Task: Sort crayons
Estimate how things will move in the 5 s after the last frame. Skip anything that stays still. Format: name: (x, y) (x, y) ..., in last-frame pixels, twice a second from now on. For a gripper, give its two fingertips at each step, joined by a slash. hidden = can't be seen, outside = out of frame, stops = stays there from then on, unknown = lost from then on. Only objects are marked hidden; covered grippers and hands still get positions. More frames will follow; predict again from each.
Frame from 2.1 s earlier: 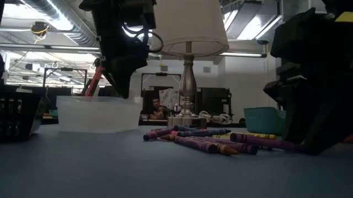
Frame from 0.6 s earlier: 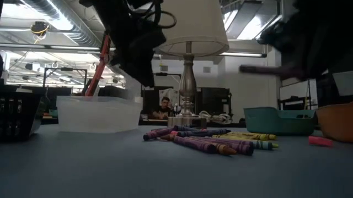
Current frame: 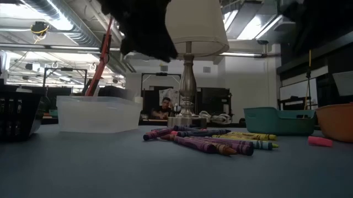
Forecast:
robot's left gripper: (172, 60)/(177, 55) (172, 45)/(177, 36) (175, 75)/(181, 67) (164, 123)/(170, 122) (152, 140)/(159, 141) (150, 127)/(156, 127) (148, 131)/(154, 132) (138, 134)/(143, 136) (131, 140)/(135, 142) (133, 141)/(134, 141) (136, 140)/(137, 140)
robot's right gripper: (296, 55)/(295, 55) (298, 94)/(297, 94) (292, 97)/(290, 95) (286, 98)/(283, 94) (286, 99)/(282, 95) (285, 99)/(281, 96) stops

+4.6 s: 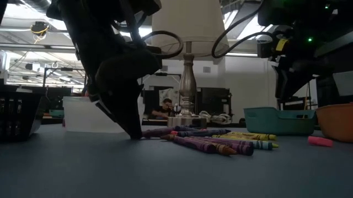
purple crayon: (155, 133) (157, 133) (168, 113) (204, 74) (226, 40) (228, 32) (225, 30) stops
robot's left gripper: (133, 141)/(134, 141) (137, 139)/(137, 139) (141, 120)/(141, 120) (184, 83)/(184, 83) (211, 53)/(211, 52) (215, 45)/(215, 45) stops
robot's right gripper: (282, 99)/(279, 95) (283, 99)/(279, 95) (282, 99)/(279, 95) (273, 86)/(267, 90) (244, 46)/(238, 55) (242, 31)/(234, 42) (231, 19)/(224, 30) (228, 26)/(222, 37) (231, 40)/(226, 48) (223, 29)/(218, 39) (220, 26)/(216, 36)

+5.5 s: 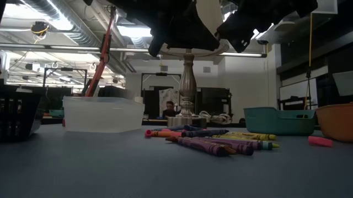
purple crayon: (223, 29) (221, 40) (251, 85) (262, 88) (264, 84) hidden hidden hidden hidden hidden hidden
robot's left gripper: (216, 46)/(216, 45) (216, 46)/(219, 44) (213, 50)/(219, 44) (212, 52)/(218, 46) (212, 52)/(218, 46) (213, 52)/(219, 46) (201, 76)/(205, 70) (198, 104)/(203, 101) (201, 120)/(207, 119) (201, 131)/(206, 130) (198, 134)/(203, 134)
robot's right gripper: (218, 31)/(218, 32) (219, 33)/(219, 34) (251, 84)/(251, 84) (261, 85)/(260, 85) (271, 87)/(270, 86) (278, 95)/(274, 91) (272, 96)/(269, 93) (258, 87)/(255, 88) (241, 70)/(238, 73) stops

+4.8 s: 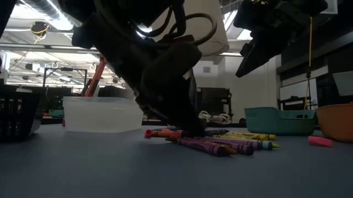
dark blue crayon: (205, 133) (213, 133) (215, 133) (220, 118) (197, 58) (64, 41) (10, 58) hidden hidden hidden hidden
robot's left gripper: (198, 134)/(203, 134) (200, 134)/(201, 134) (200, 133)/(201, 133) (207, 118)/(207, 118) (171, 56)/(171, 55) (65, 29)/(64, 28) outside outside (69, 32)/(62, 26) (84, 16)/(78, 7) (87, 12)/(81, 3)
robot's right gripper: (242, 70)/(238, 73) (242, 70)/(238, 73) (242, 70)/(238, 73) (242, 70)/(239, 74) (242, 70)/(239, 74) (243, 70)/(239, 74) (227, 53)/(226, 60) (218, 35)/(216, 44) (198, 45)/(194, 53) (200, 98)/(195, 99) (199, 117)/(194, 115)

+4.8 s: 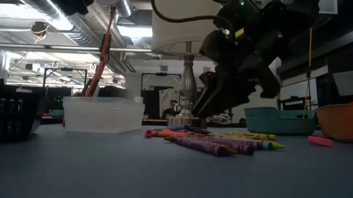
dark blue crayon: (197, 130) (197, 130) (197, 130) (197, 130) (198, 130) (198, 127) (182, 109) (166, 91) (157, 61) (149, 31) (149, 31)
robot's left gripper: (86, 13)/(80, 4) (87, 12)/(82, 3) (88, 11)/(82, 2) (88, 11)/(82, 2) (88, 10)/(83, 1) (88, 10)/(83, 1) (88, 10)/(83, 1) (92, 11)/(87, 3) (105, 19)/(103, 13) (121, 22)/(120, 16) (134, 10)/(134, 3)
robot's right gripper: (199, 114)/(194, 113) (200, 124)/(195, 122) (203, 133)/(198, 129) (206, 134)/(201, 131) (206, 135)/(201, 131) (204, 133)/(204, 133) (201, 130)/(200, 129) (171, 94)/(170, 94) (142, 41)/(142, 43) (134, 13)/(135, 15) (135, 14)/(135, 16)

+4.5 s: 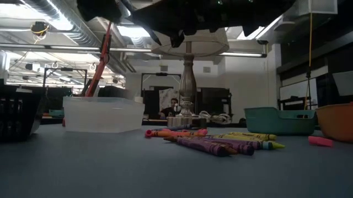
robot's left gripper: (121, 22)/(120, 16) (134, 10)/(134, 3) (134, 7)/(134, 7) (134, 8)/(134, 7) (116, 2)/(116, 1) outside outside (18, 35)/(11, 27) (23, 31)/(16, 23) stops
robot's right gripper: (134, 13)/(135, 15) (135, 14)/(135, 16) (135, 14)/(135, 16) (135, 13)/(135, 16) (145, 41)/(144, 50) (161, 71)/(159, 77) (160, 80)/(163, 82) (172, 96)/(175, 97) (179, 104)/(181, 106) (189, 116)/(190, 116) (183, 111)/(185, 113)

